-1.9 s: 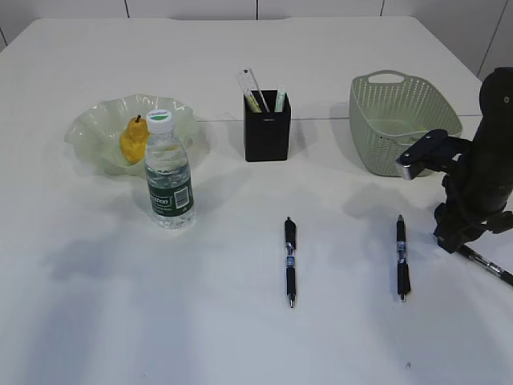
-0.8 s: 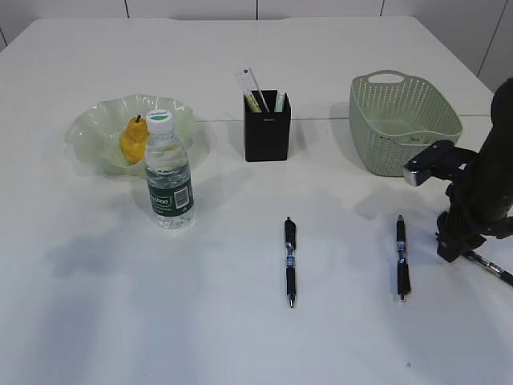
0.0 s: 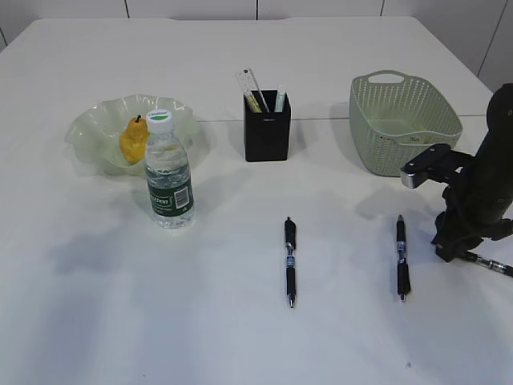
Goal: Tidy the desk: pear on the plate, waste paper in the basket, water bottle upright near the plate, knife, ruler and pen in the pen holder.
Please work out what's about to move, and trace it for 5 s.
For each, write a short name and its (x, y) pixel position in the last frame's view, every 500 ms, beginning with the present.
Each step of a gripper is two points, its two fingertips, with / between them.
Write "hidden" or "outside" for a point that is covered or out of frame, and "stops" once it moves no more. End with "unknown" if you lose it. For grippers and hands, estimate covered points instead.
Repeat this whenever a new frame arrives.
black ballpoint pen: (482, 261) (479, 269) (475, 261) (428, 184) (384, 102) (345, 22) (319, 29) (283, 47) (279, 70) (270, 105) (263, 121)
robot's right gripper: (447, 257)/(456, 247) (449, 254)/(454, 249) (439, 236)/(445, 231) (387, 137)/(393, 136) (352, 32)/(357, 32) outside outside (280, 5)/(285, 4) (277, 38)/(281, 37) (274, 57)/(283, 56) (273, 55)/(284, 57)

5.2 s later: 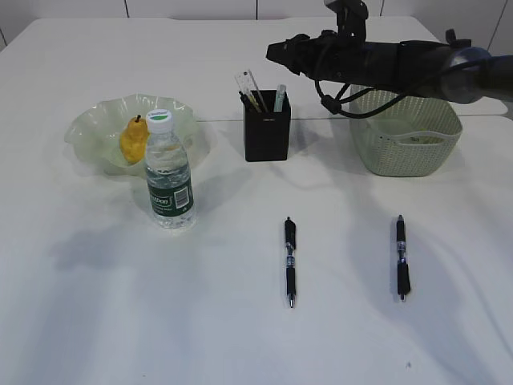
robot's right gripper: (269, 54)/(279, 58) (256, 65)/(264, 74) (261, 93)/(272, 99) (293, 57)/(307, 61) (356, 71)/(375, 74) (413, 118)/(435, 119) (475, 248)/(500, 245) (447, 210)/(472, 210) (425, 209)/(449, 211) (388, 216)/(410, 218) (399, 225)/(421, 226)

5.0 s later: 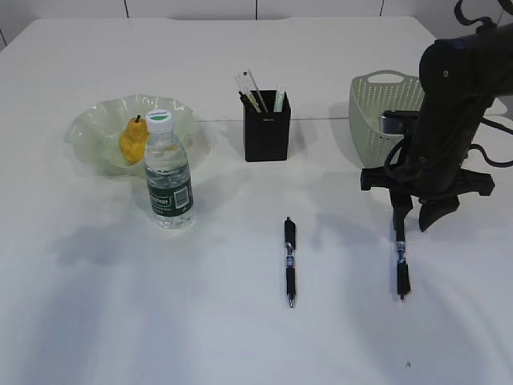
robot's right gripper: (399, 225)/(422, 226) (399, 224)/(422, 225) (346, 216)/(367, 217) (270, 216)/(292, 215) (274, 235)/(296, 233) (277, 236)/(298, 233) (276, 232)/(297, 230) (277, 238)/(298, 235) (277, 237)/(298, 235) (280, 238)/(297, 236) (286, 238)/(293, 237)

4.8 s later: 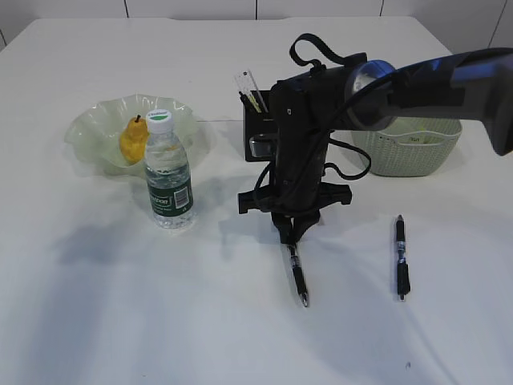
black ballpoint pen: (296, 261) (296, 261) (285, 228) (266, 204) (256, 209) stops
robot's right gripper: (285, 238)/(294, 237) (286, 238)/(293, 237) (273, 194)/(280, 193) (283, 124)/(286, 124) (291, 106)/(294, 106) (264, 145)/(287, 150) (253, 183)/(275, 188) (245, 179)/(265, 184) (243, 184)/(263, 189) (248, 182)/(268, 187) (247, 196)/(266, 201)

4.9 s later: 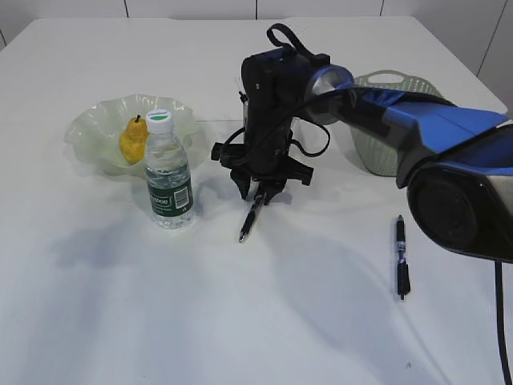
black ballpoint pen: (256, 209) (255, 209) (251, 209) (248, 206) (264, 202) (317, 222) (359, 249) (362, 214) (331, 139) (319, 95) (290, 65)
robot's right gripper: (247, 195)/(266, 200) (247, 197)/(266, 202) (252, 199)/(257, 201) (243, 192)/(248, 193) (259, 206)/(265, 206) (304, 201)/(310, 200) (349, 237)/(356, 235) (360, 206)/(367, 204) (317, 120)/(323, 118) (309, 78)/(314, 76) (291, 52)/(296, 51)

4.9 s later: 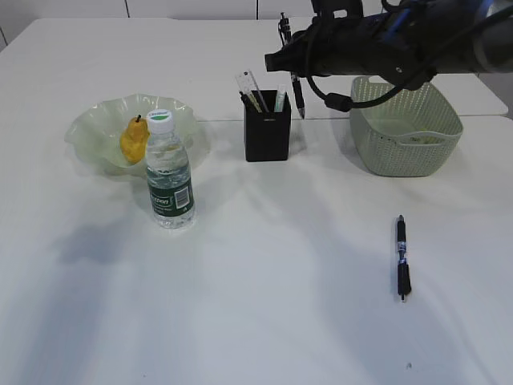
black ballpoint pen: (293, 66) (275, 59) (265, 53) (269, 59) (267, 85) (260, 114) stops
robot's right gripper: (291, 55)/(296, 53) (274, 44)/(279, 43) (264, 44)/(268, 44) (268, 40)/(273, 39) (267, 75)/(272, 74) (257, 69)/(271, 65) (255, 39)/(270, 36) (260, 24)/(277, 23) (256, 27)/(272, 27) (270, 31)/(286, 27) (258, 49)/(272, 42)

